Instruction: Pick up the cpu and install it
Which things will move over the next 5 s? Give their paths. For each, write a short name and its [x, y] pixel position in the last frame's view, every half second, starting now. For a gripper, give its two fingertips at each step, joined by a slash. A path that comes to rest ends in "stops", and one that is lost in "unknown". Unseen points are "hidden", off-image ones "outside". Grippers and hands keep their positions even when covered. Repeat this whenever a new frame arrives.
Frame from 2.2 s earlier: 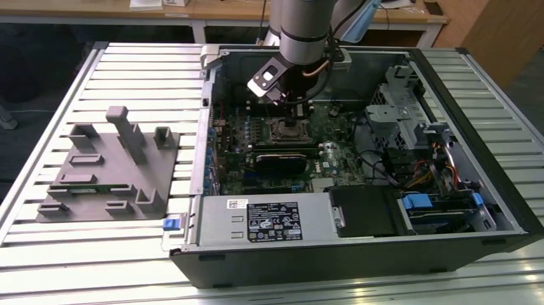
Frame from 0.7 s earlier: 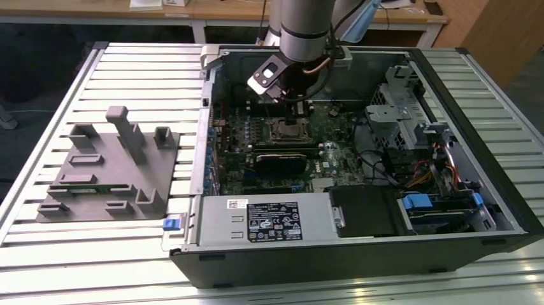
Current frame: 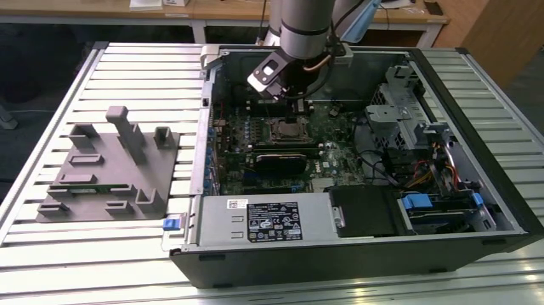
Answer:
gripper: [291, 126]/[291, 126] [291, 125]/[291, 125] [291, 125]/[291, 124] [291, 125]/[291, 124] [291, 124]/[291, 123] [291, 123]/[291, 122] [291, 122]/[291, 121] [292, 119]/[292, 119] [292, 117]/[292, 116] stops

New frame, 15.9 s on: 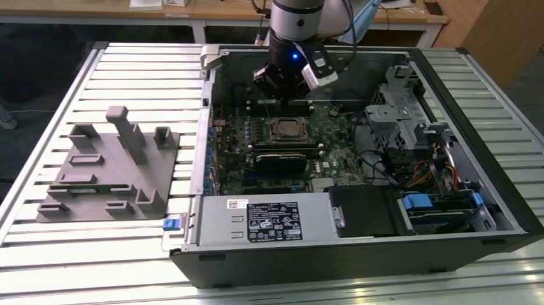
gripper: [283, 116]/[282, 116] [282, 116]/[281, 116] [280, 116]/[280, 116] [277, 116]/[276, 116] [272, 116]/[272, 116] [267, 116]/[266, 116] [262, 116]/[261, 116] [259, 113]/[258, 113] [257, 110]/[257, 110] stops

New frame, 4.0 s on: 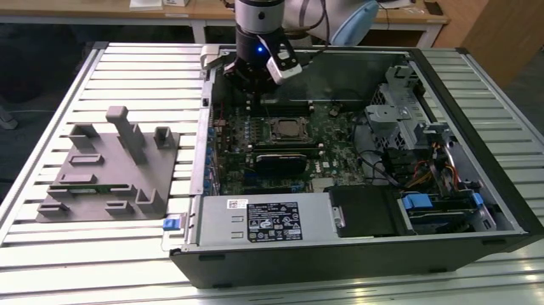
metal CPU socket lever: [267, 110] [268, 110] [268, 110] [269, 109] [277, 110] [285, 111] stops
gripper: [257, 110]/[257, 110] [257, 108]/[256, 108] [260, 107]/[259, 107] [263, 107]/[263, 107] [269, 107]/[268, 107] [276, 107]/[275, 107] [279, 105]/[278, 105] stops

